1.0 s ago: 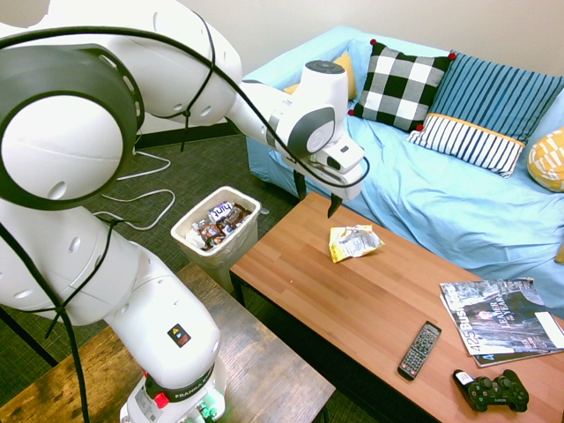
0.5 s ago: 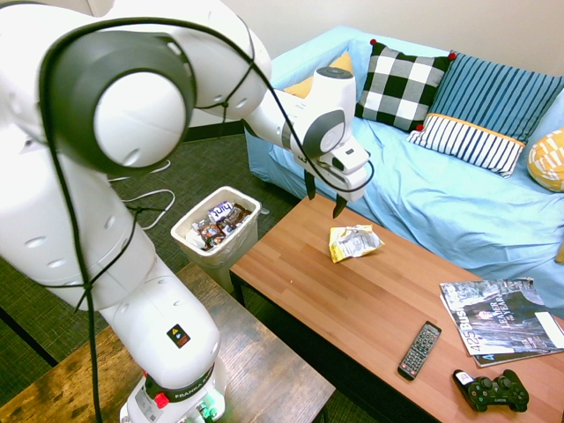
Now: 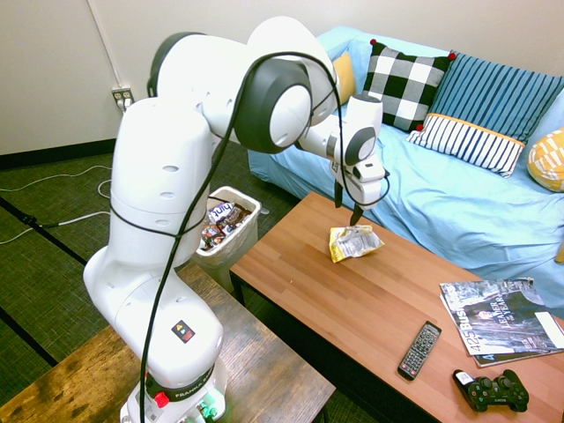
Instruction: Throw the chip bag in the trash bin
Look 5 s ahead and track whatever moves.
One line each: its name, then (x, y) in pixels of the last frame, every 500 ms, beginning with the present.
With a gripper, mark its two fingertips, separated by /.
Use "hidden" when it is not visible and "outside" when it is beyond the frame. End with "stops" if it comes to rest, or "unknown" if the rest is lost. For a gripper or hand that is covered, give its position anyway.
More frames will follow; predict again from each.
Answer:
yellow and white chip bag: (354, 243) (354, 243) (354, 243) (355, 246) (344, 237) (315, 209) (269, 194) (219, 194) (211, 196) stops
gripper: (352, 222)/(339, 205) (361, 237)/(351, 221) (361, 246)/(351, 231) (361, 245)/(351, 231) (359, 241)/(354, 234) (330, 201)/(328, 199) (265, 183)/(265, 183) (217, 186)/(217, 186) (209, 188)/(209, 188) (213, 186)/(209, 186) (218, 185)/(207, 184)

